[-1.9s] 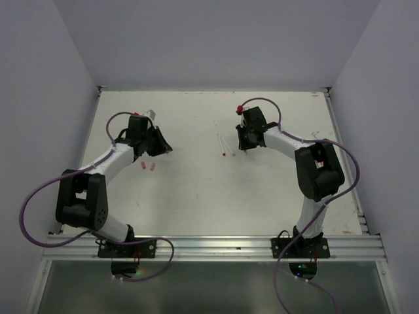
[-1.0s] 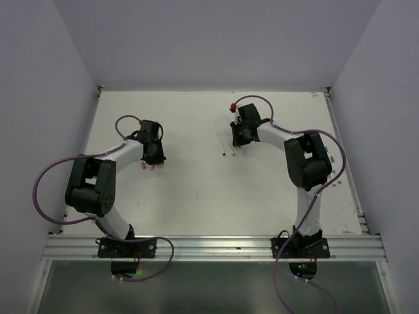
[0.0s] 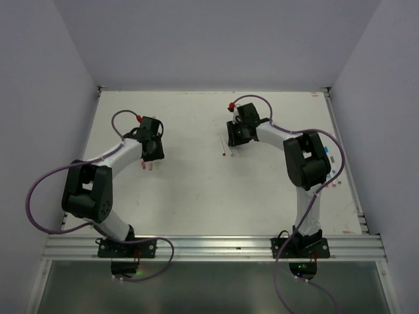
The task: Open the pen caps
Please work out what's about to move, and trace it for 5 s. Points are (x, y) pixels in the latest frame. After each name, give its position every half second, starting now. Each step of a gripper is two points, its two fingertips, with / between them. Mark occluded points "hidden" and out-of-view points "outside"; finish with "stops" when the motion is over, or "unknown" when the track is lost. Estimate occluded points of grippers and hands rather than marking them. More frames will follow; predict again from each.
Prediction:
white pen with grey tip: hidden hidden (316, 174) (316, 174) (315, 174) (306, 170) (285, 158) (240, 154) (221, 157) (212, 159) (208, 157)
grey pen cap: hidden hidden (314, 163) hidden hidden hidden (281, 143) (236, 141) (216, 145) (208, 147) hidden
robot's left gripper: (154, 159)/(161, 157) (167, 145)/(179, 143) (201, 169)/(213, 170) (206, 167)/(217, 169) (207, 168)/(218, 170) (207, 168)/(218, 170) (207, 165)/(217, 166) (203, 141)/(213, 141) (207, 141)/(216, 140) (209, 142)/(215, 141) (211, 142)/(212, 141)
robot's right gripper: (229, 144)/(234, 143) (247, 126)/(269, 124) (301, 156)/(319, 160) (309, 164)/(318, 167) (310, 170)/(319, 172) (311, 168)/(313, 169) (285, 156)/(287, 156) (233, 151)/(234, 150) (217, 152)/(218, 151) (208, 152)/(209, 152) (204, 150)/(205, 149)

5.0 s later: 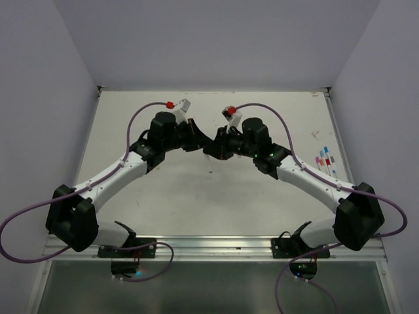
white pen with grey tip: (208, 157) (208, 158) (206, 158) (204, 161) (204, 159) (208, 156) (219, 152) (231, 148) (238, 146) (241, 145) (243, 144)
grey pen cap: hidden hidden hidden (200, 148) (200, 148) hidden hidden hidden hidden hidden (168, 161)
robot's left gripper: (211, 142)/(212, 141) (211, 142)/(212, 142) (209, 142)/(211, 142) (206, 140)/(211, 139) (209, 140)/(210, 140) (208, 139)/(209, 138) (201, 137)/(202, 137) (181, 124)/(183, 124) (181, 148)/(182, 147) (178, 155)/(179, 155) (168, 158)/(170, 157)
robot's right gripper: (204, 150)/(205, 149) (203, 156)/(207, 154) (200, 155)/(201, 155) (199, 156)/(199, 156) (199, 157)/(200, 157) (203, 153)/(205, 153) (199, 159)/(200, 158) (217, 154)/(219, 153) (247, 140)/(248, 140) (243, 141)/(244, 140) (240, 142)/(242, 142)

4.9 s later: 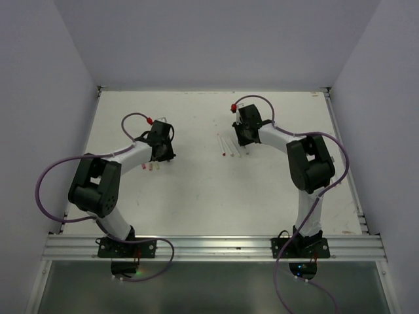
white pen with magenta tip: hidden hidden hidden hidden (321, 171) (321, 171) (321, 171) (317, 169) (303, 163) (259, 162) (225, 163)
magenta pen cap: hidden hidden hidden hidden (318, 160) hidden hidden hidden hidden (236, 148) (222, 151)
robot's left gripper: (169, 157)/(171, 157) (164, 162)/(167, 161) (162, 161)/(168, 159) (160, 156)/(170, 153) (202, 158)/(213, 159) (210, 168)/(220, 171) (210, 167)/(221, 170) (210, 167)/(221, 170) (208, 168)/(219, 171) (203, 151)/(213, 152) (211, 150)/(219, 150)
robot's right gripper: (240, 142)/(242, 142) (237, 143)/(241, 142) (236, 136)/(243, 134) (253, 129)/(275, 127) (302, 152)/(324, 155) (311, 158)/(324, 159) (313, 168)/(323, 168) (313, 166)/(318, 166) (302, 158)/(302, 157) (251, 147)/(251, 147) (224, 158)/(224, 158)

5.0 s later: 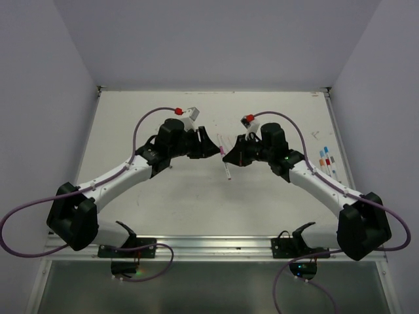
white pen with magenta tip: (225, 163) (221, 163) (217, 164) (215, 163) (213, 163) (217, 166) (249, 149) (254, 149) (251, 148) (248, 147) (246, 147)
magenta pen cap: (222, 150) (218, 152) (215, 152) (213, 151) (210, 150) hidden (189, 164) (181, 165) (175, 165) stops
robot's left gripper: (211, 150)/(219, 150) (213, 149)/(221, 148) (216, 149)/(218, 149) (217, 146)/(217, 146) (214, 146)/(214, 146) (208, 144)/(208, 144) (191, 159)/(192, 159) (182, 163)/(183, 163) (172, 164)/(173, 164) (167, 163)/(175, 162) (166, 159)/(177, 157)
robot's right gripper: (224, 158)/(224, 158) (219, 158)/(219, 158) (215, 159)/(216, 159) (210, 158)/(213, 157) (209, 158)/(209, 157) (213, 163)/(214, 162) (251, 141)/(252, 141) (253, 143)/(254, 142) (248, 141)/(249, 141) (245, 142)/(246, 141) (241, 142)/(248, 140)

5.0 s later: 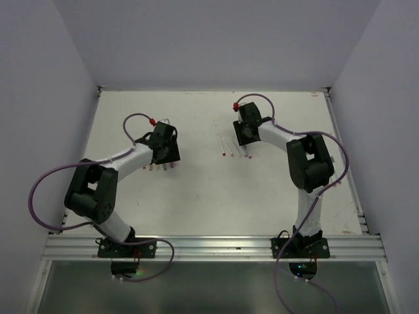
white pen with orange cap: hidden hidden (325, 173) (325, 173) (325, 173) (325, 173) (326, 174) (319, 173) (295, 154) (267, 143) (249, 142)
robot's left gripper: (166, 160)/(177, 158) (170, 145)/(185, 143) (198, 159)/(213, 161) (205, 169)/(218, 174) (204, 170)/(218, 174) (204, 170)/(218, 174) (204, 170)/(218, 174) (204, 170)/(218, 174) (200, 162)/(214, 164) (200, 147)/(211, 148) (199, 147)/(210, 148)
robot's right gripper: (241, 142)/(247, 140) (254, 133)/(266, 131) (301, 146)/(314, 146) (322, 164)/(332, 164) (319, 168)/(325, 168) (319, 169)/(325, 169) (320, 167)/(325, 168) (320, 167)/(321, 167) (294, 151)/(294, 151) (252, 138)/(252, 138) (246, 138)/(248, 138)

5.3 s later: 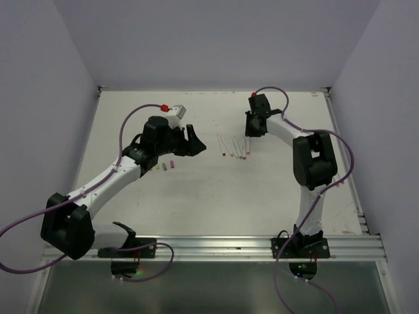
white pen with orange cap: (249, 142) (249, 142) (249, 144) (248, 147) (239, 150) (226, 157) (217, 161) (214, 162) (214, 160) stops
robot's left gripper: (193, 145)/(205, 147) (193, 146)/(204, 147) (192, 148)/(204, 149) (195, 149)/(206, 149) (207, 147)/(215, 147) (210, 147)/(218, 146) (211, 147)/(218, 145) (214, 145)/(215, 144) (215, 144)/(215, 144) (216, 143)/(216, 143) (206, 137)/(207, 137)
robot's right gripper: (247, 135)/(250, 136) (250, 136)/(252, 136) (247, 144)/(250, 144) (252, 150)/(253, 150) (239, 150)/(239, 150) (223, 158)/(224, 157) (216, 160)/(216, 160) (214, 161)/(214, 161) (213, 158)/(213, 158) (207, 156)/(207, 156) (212, 161)/(213, 160)

